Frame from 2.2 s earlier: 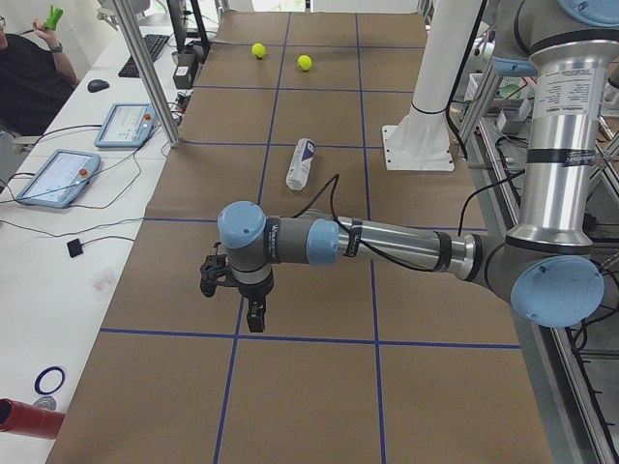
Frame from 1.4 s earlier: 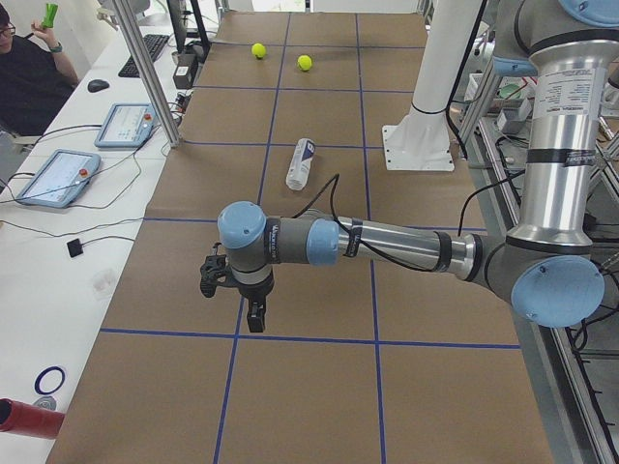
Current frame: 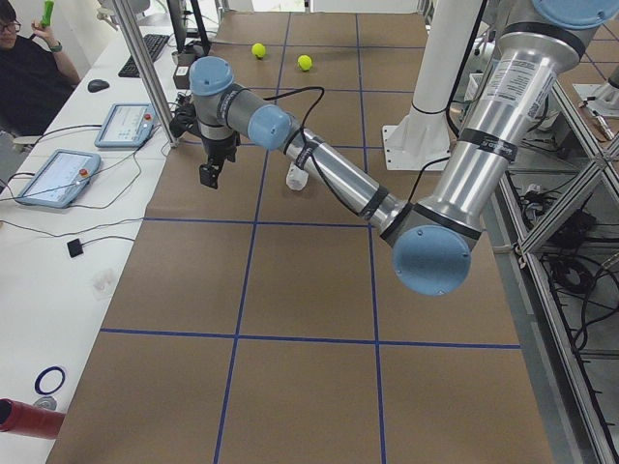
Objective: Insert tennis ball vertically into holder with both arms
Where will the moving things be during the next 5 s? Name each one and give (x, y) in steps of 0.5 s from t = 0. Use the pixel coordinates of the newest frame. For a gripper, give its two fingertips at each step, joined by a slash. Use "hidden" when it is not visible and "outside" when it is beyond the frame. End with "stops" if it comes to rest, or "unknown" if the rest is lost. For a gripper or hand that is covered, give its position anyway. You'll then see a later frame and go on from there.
robot's left gripper: (218, 177)/(236, 155) (243, 133)/(264, 120) (265, 115)/(290, 110) (276, 122)/(300, 122) (286, 130)/(308, 130) (292, 127)/(314, 130) (291, 133)/(312, 136) (291, 135)/(312, 138) (292, 138)/(314, 141) (296, 142)/(317, 144) (297, 144)/(318, 147)

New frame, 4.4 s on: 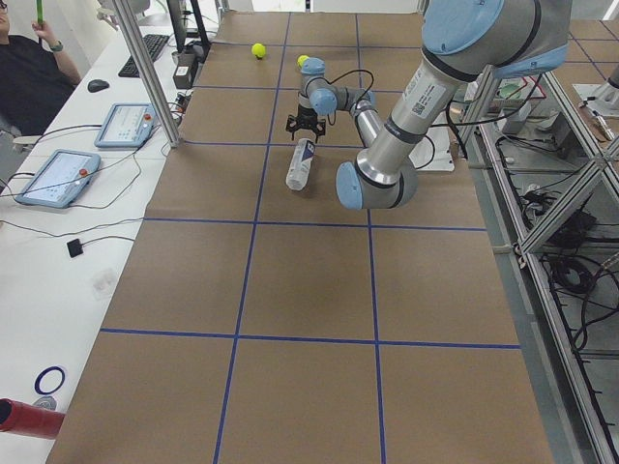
clear tennis ball can: (301, 164) (301, 164) (301, 159) (301, 146) (301, 133) (294, 123) (286, 113) (281, 113) (277, 120) (274, 127) (278, 128)
robot's left gripper: (295, 141)/(317, 144) (297, 144)/(318, 147) (296, 145)/(316, 148) (294, 140)/(311, 143) (291, 109)/(307, 109) (281, 81)/(297, 74) (275, 80)/(290, 72) (265, 93)/(280, 84) (261, 107)/(276, 97) (263, 108)/(277, 98) (266, 109)/(281, 99)

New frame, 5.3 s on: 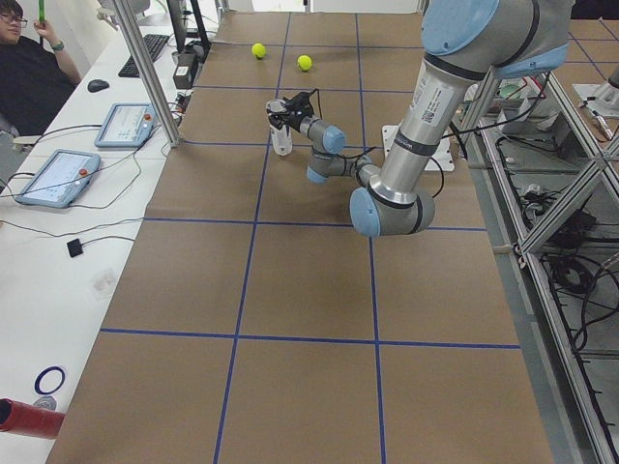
robot's left gripper: (268, 110)/(283, 100) (268, 111)/(282, 100) (268, 112)/(282, 101) (267, 114)/(285, 101) (268, 108)/(286, 95) (267, 92)/(286, 80) (271, 113)/(292, 100) (277, 149)/(296, 134) (275, 159)/(294, 144) (274, 163)/(293, 149) (274, 165)/(292, 150)
robot's right gripper: (306, 7)/outside (306, 7)/outside (306, 7)/outside (306, 7)/outside (306, 7)/outside (306, 7)/outside (304, 5)/outside (303, 12)/(301, 6) (301, 35)/(301, 29) (304, 55)/(302, 47) (307, 63)/(303, 54)

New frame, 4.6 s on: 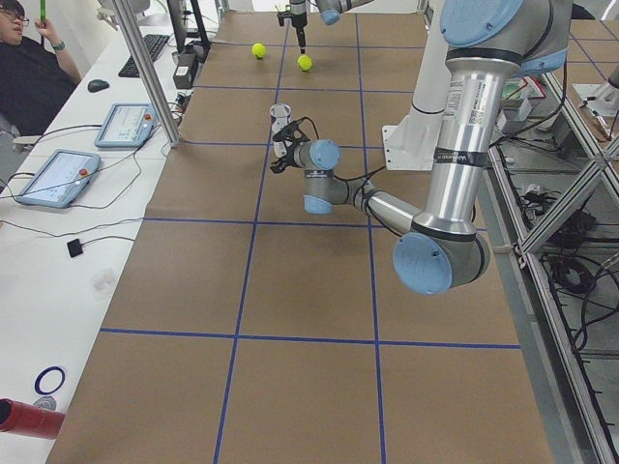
yellow tennis ball: (305, 63) (305, 63) (305, 63) (305, 63) (303, 60) (301, 56) (296, 47) (290, 42) (284, 41) stops
robot's left gripper: (274, 164)/(293, 149) (274, 165)/(292, 151) (274, 166)/(292, 151) (273, 167)/(292, 153) (273, 167)/(292, 153) (271, 165)/(290, 151) (279, 155)/(298, 141) (283, 156)/(302, 145) (285, 152)/(304, 141) stops
robot's right gripper: (305, 57)/(302, 49) (307, 63)/(303, 55) (307, 68)/(303, 59) (307, 70)/(303, 60) (307, 71)/(303, 62) (304, 67)/(301, 61) (297, 53)/(295, 48) (290, 49)/(288, 45) (285, 48)/(283, 44) stops

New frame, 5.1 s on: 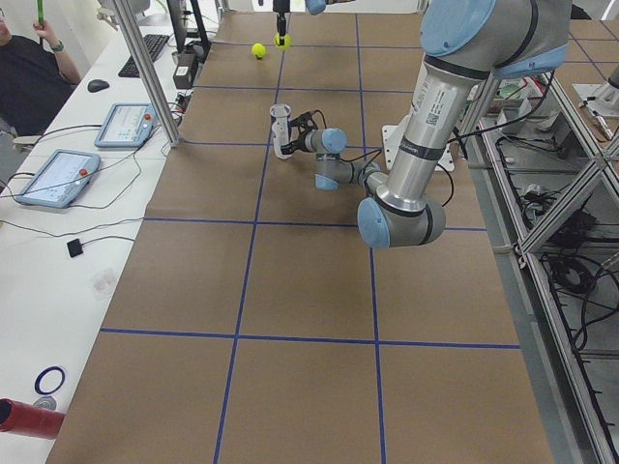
yellow tennis ball: (282, 41) (282, 41) (282, 41) (282, 41) (281, 42) (279, 43) (277, 47) (275, 54) (277, 64) (278, 75) (279, 83)
robot's left gripper: (283, 147)/(300, 137) (279, 145)/(296, 134) (277, 142)/(293, 132) (273, 143)/(289, 133) (272, 142)/(288, 132) (273, 141)/(289, 132) (273, 141)/(289, 131) (273, 141)/(289, 131) (273, 140)/(288, 130) stops
robot's right gripper: (283, 48)/(281, 44) (283, 48)/(281, 45) (283, 48)/(281, 45) (283, 48)/(281, 45) (282, 48)/(281, 45) (280, 49)/(278, 46) (276, 53)/(276, 51) (273, 60)/(274, 58) (271, 70)/(273, 69) (273, 78)/(276, 77) (279, 90)/(281, 88)

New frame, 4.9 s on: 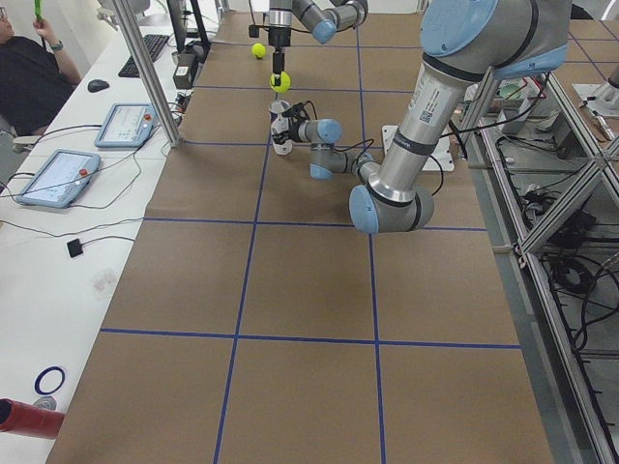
yellow tennis ball: (280, 82) (278, 86) (276, 90) (276, 97) (278, 103) (278, 103) (278, 103) (278, 103) (278, 103) (278, 103) (279, 116)
robot's right gripper: (278, 88)/(280, 86) (277, 96)/(279, 93) (274, 98)/(276, 95) (273, 96)/(276, 92) (274, 94)/(277, 90) (274, 93)/(277, 89) (274, 93)/(277, 89) (272, 93)/(274, 91) (271, 93)/(271, 93) (275, 100)/(275, 100) (277, 105)/(277, 105)

